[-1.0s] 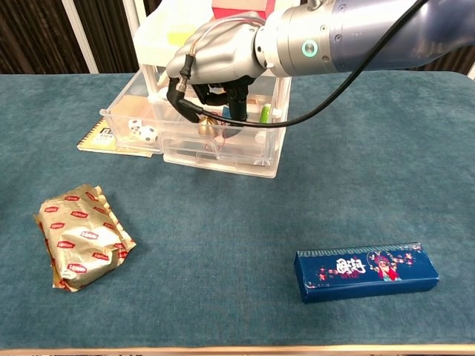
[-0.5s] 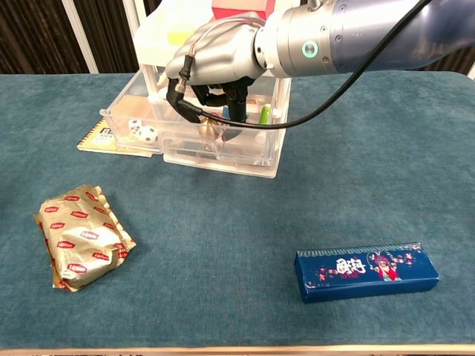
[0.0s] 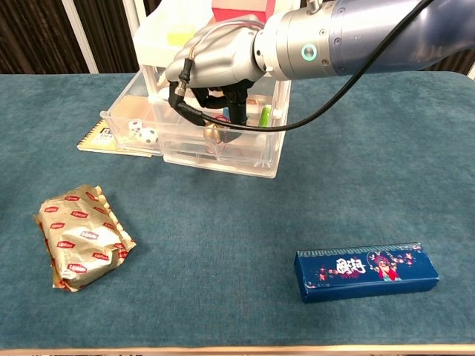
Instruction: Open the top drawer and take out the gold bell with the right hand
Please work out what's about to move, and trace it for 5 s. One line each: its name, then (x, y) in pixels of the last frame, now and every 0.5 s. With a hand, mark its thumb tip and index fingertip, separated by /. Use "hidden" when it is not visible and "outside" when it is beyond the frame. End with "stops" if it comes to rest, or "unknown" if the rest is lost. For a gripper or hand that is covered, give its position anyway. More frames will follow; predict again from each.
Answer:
gold bell with red string: (213, 134) (215, 131) (218, 111) (240, 69) (308, 45) (365, 100) (398, 169) (401, 205) (401, 202) stops
right robot hand: (226, 139)/(203, 124) (226, 137)/(204, 122) (230, 119)/(207, 101) (252, 78)/(228, 59) (320, 56)/(296, 34) (376, 109)/(355, 91) (407, 177)/(389, 160) (409, 213)/(392, 199) (409, 211)/(392, 197) (418, 203)/(384, 183) (454, 158)/(420, 136)

